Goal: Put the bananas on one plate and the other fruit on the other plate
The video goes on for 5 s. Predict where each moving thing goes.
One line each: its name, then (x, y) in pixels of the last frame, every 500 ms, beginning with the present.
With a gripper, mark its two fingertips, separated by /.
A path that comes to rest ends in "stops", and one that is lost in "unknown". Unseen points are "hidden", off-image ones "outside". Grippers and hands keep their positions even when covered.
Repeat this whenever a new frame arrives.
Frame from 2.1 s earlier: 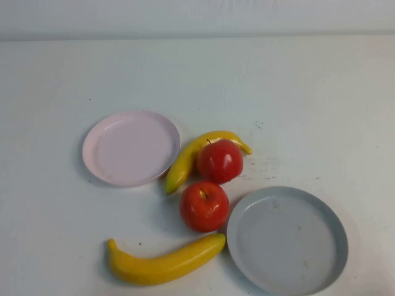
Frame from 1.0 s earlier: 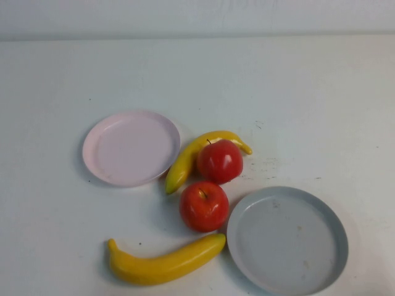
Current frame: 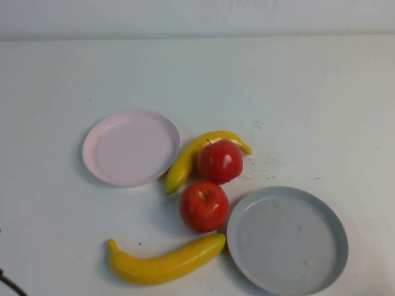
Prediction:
red apple: (204, 207) (204, 207) (204, 207) (204, 207) (204, 207) (204, 207) (204, 207) (206, 208) (207, 207) (186, 181) (135, 123)
robot's left gripper: outside (56, 162)/(56, 162) (177, 174)/(177, 174) (189, 185)/(211, 221) (202, 165)/(222, 198) (201, 172)/(224, 199) (203, 174)/(227, 201) (196, 179)/(220, 207) (193, 189)/(215, 217) (193, 188)/(212, 212) (131, 121)/(162, 136)

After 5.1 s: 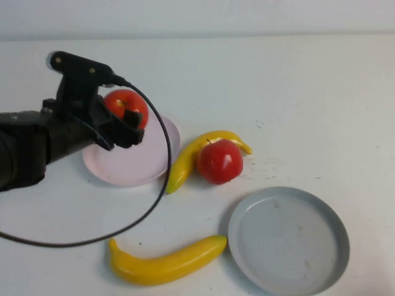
red apple: (125, 112) (119, 124) (114, 134) stops
robot's left gripper: (110, 110)/(142, 121) (102, 123)/(131, 127) (96, 121)/(132, 126) (186, 104)/(213, 124) (215, 134)/(238, 163) (223, 141)/(241, 173) (223, 145)/(242, 176) (220, 144)/(237, 170) (204, 138)/(227, 165) (214, 150)/(236, 177) (217, 151)/(235, 173)

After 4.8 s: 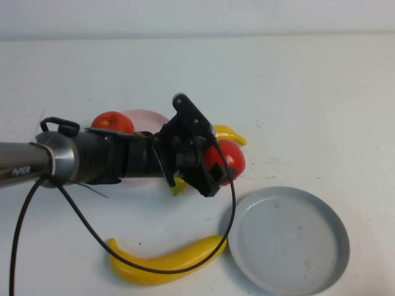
dark red apple: (223, 162) (223, 162) (196, 113) (155, 125) (156, 135) (157, 142) (151, 150) (146, 156) (150, 153) stops
robot's left gripper: (216, 151)/(235, 174) (217, 151)/(234, 173) (186, 107)/(211, 122) (145, 119)/(173, 127) (140, 118)/(176, 128) (137, 70)/(142, 71) (75, 139)/(75, 139) (71, 163)/(71, 163) (64, 153)/(65, 153) outside outside

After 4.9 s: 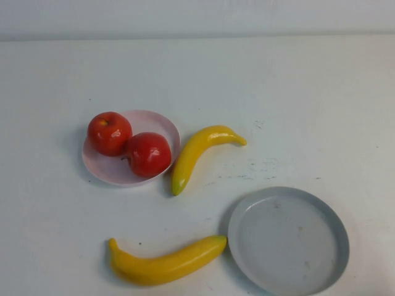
large yellow banana: (165, 266) (165, 266) (165, 266) (165, 266) (165, 266) (165, 266) (165, 266) (165, 266) (165, 266) (165, 266) (176, 243)
robot's right gripper: outside outside outside outside outside outside (313, 184)/(313, 184) (213, 237)/(218, 221) (184, 270)/(180, 238) (184, 279)/(178, 250) (174, 262)/(173, 242)

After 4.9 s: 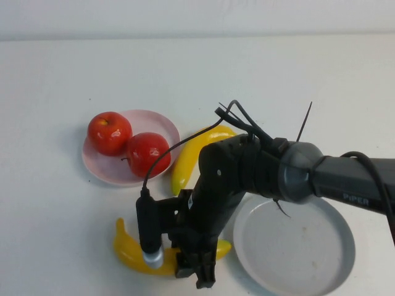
large yellow banana: (165, 257) (216, 188) (263, 210) (300, 228) (299, 229) (298, 229) (299, 230) (299, 230) (299, 230) (298, 232) (298, 234)
slim yellow banana: (199, 149) (199, 149) (199, 149) (199, 149) (199, 149) (200, 150) (205, 150) (226, 149) (265, 171) (267, 198) (269, 226)
robot's right gripper: (182, 274)/(178, 254) (202, 201)/(218, 188) (287, 217)/(306, 212) (287, 243)/(316, 236) (225, 150)/(254, 151) (187, 134)/(212, 138) (189, 144)/(212, 147) (203, 129)/(221, 129) (251, 173)/(272, 174) (254, 212)/(275, 214) (249, 209)/(277, 211)

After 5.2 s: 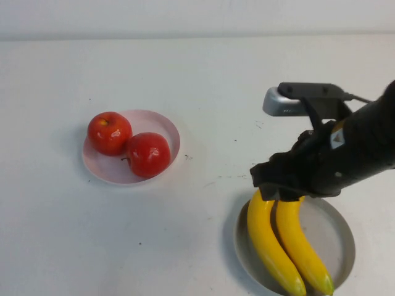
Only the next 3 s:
robot's right gripper: (264, 192)/(283, 191) (349, 211)/(349, 211) (386, 271)/(386, 271) outside outside outside outside

